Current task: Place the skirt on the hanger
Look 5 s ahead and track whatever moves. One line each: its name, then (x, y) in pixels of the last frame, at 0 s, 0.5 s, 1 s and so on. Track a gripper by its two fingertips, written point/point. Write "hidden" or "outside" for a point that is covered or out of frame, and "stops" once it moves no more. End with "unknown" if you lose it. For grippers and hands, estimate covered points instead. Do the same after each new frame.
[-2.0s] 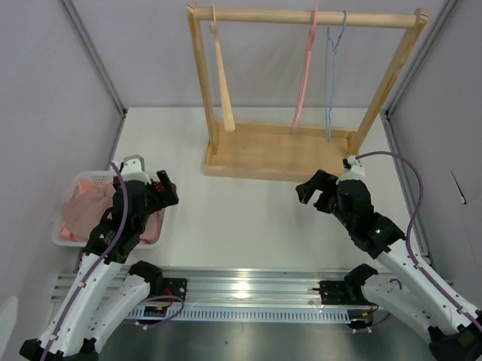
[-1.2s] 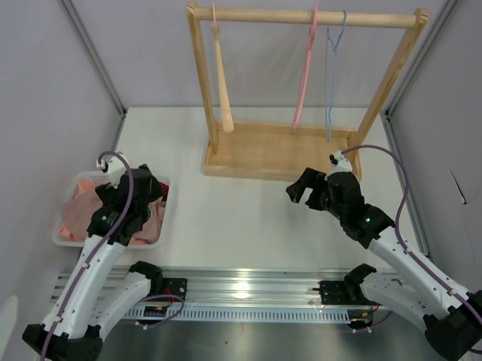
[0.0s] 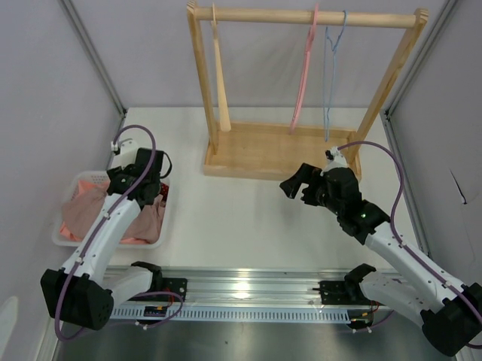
dusty pink skirt: (111, 214) (111, 214) (111, 214) (131, 197) (153, 188) (190, 194) (237, 201) (258, 232) stops
robot's left gripper: (122, 192)/(143, 182) (123, 195)/(140, 189) (131, 193)/(131, 193) (129, 166)/(129, 166) (137, 135)/(137, 135) (199, 137)/(199, 137) (227, 144)/(227, 144) (230, 236)/(230, 236) (232, 238)/(232, 238) (227, 234)/(232, 236) (223, 231)/(232, 233)
robot's right gripper: (282, 184)/(303, 189) (284, 183)/(305, 189) (285, 184)/(305, 190) (283, 182)/(304, 188) (280, 169)/(301, 174) (283, 163)/(304, 168) (288, 164)/(311, 170) (281, 200)/(304, 204) (285, 209)/(307, 213) (291, 209)/(299, 210) (295, 210)/(298, 210)

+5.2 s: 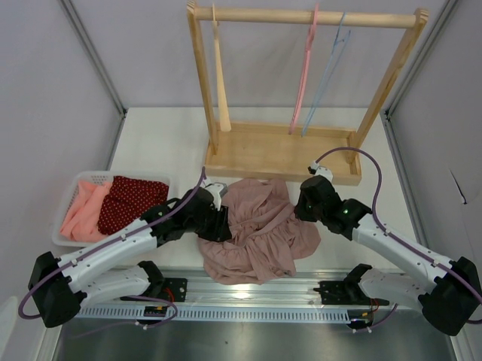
dusty pink skirt: (258, 232) (258, 232) (258, 232) (258, 232) (258, 232) (258, 232) (256, 228) (253, 205) (267, 194) (266, 210) (265, 216)
robot's left gripper: (221, 233)/(231, 236) (221, 236)/(225, 237) (223, 238)/(224, 239) (224, 239)/(224, 239) (222, 236)/(230, 239) (222, 238)/(230, 241) (221, 229)/(221, 229) (210, 148)/(210, 148) (215, 199)/(215, 199) (227, 224)/(227, 224) (225, 215)/(228, 216)
robot's right gripper: (295, 210)/(298, 210) (291, 210)/(299, 211) (282, 205)/(291, 206) (284, 208)/(292, 208) (288, 210)/(290, 210) (288, 211)/(289, 211) (292, 210)/(292, 210) (305, 148)/(305, 148) (309, 192)/(309, 192) (295, 231)/(295, 231) (296, 215)/(296, 215)

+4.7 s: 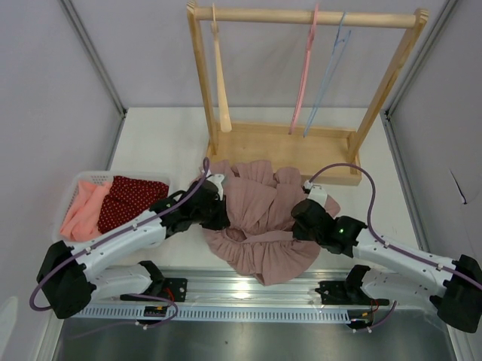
beige hanger: (221, 74) (221, 74) (221, 74) (221, 74) (221, 74) (221, 74) (223, 73) (218, 70) (215, 66) (217, 64) (218, 69)
robot's left gripper: (226, 223)/(229, 223) (223, 211)/(230, 213) (198, 132)/(218, 134) (207, 58)/(235, 54) (211, 65)/(238, 64) (217, 71)/(237, 71) (222, 70)/(226, 71) (222, 65)/(225, 66) (217, 66)/(221, 66) (218, 68)/(222, 68) (215, 72)/(219, 72)
robot's right gripper: (294, 228)/(294, 228) (295, 207)/(295, 207) (293, 209)/(293, 209) stops

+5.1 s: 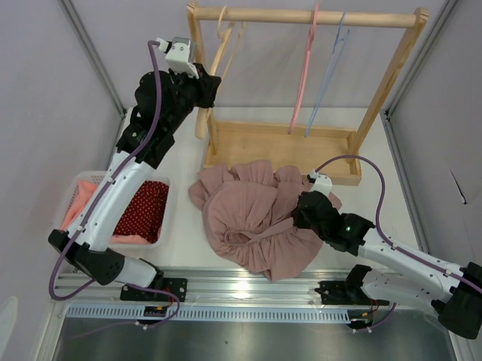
dusty pink skirt: (261, 216) (262, 216) (263, 217) (263, 217) (263, 217) (264, 217) (266, 218) (270, 219) (276, 220) (280, 221) (283, 222)
beige hanger: (218, 73) (208, 134) (226, 211) (228, 230) (229, 231) (232, 231) (242, 232) (257, 230) (270, 225) (280, 224) (283, 225)
robot's left gripper: (215, 77)/(219, 78) (195, 133)/(198, 134) (207, 219)/(209, 220) (209, 235)/(210, 237) (209, 236)/(211, 237) (212, 234)/(214, 235) (226, 233)/(227, 235) (242, 231)/(243, 233) (254, 222)/(255, 223) (263, 224)/(264, 225) (265, 226)/(267, 227)

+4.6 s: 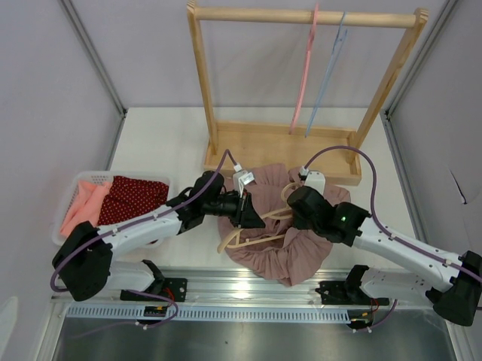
dusty pink skirt: (282, 222) (283, 222) (284, 222) (286, 222) (287, 222) (289, 222) (291, 223) stops
beige hanger: (282, 224) (283, 225) (284, 225) (285, 224) (285, 223) (287, 220) (289, 218) stops
robot's left gripper: (264, 224)/(265, 225) (266, 226)/(267, 227) (266, 227)/(267, 228) (265, 226)/(267, 227) (254, 220)/(263, 226) (233, 213)/(242, 215) (218, 209)/(227, 211) (229, 231)/(236, 234) (246, 241)/(256, 244) (253, 238)/(261, 239) (254, 242)/(260, 244)
robot's right gripper: (294, 216)/(297, 216) (286, 209)/(296, 208) (284, 204)/(292, 203) (289, 204)/(291, 204) (292, 203)/(294, 203) (297, 205)/(299, 205) stops

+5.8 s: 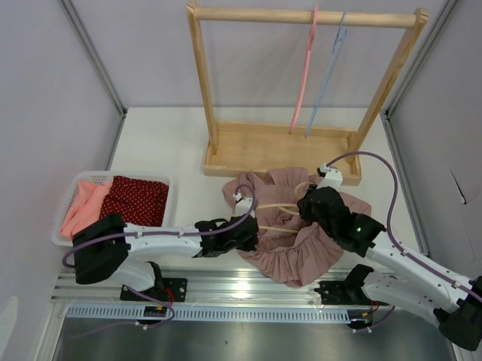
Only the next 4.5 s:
dusty pink skirt: (293, 223) (289, 222) (283, 221) (279, 221) stops
beige hanger: (291, 215) (289, 212) (285, 210) stops
robot's left gripper: (257, 240)/(257, 240) (237, 226)/(237, 226) (224, 218)/(224, 218) (217, 213)/(217, 213) (214, 210)/(214, 210) (214, 209)/(214, 209) (215, 207)/(215, 207) (217, 206)/(217, 206) (219, 204)/(219, 204) (221, 199)/(221, 199)

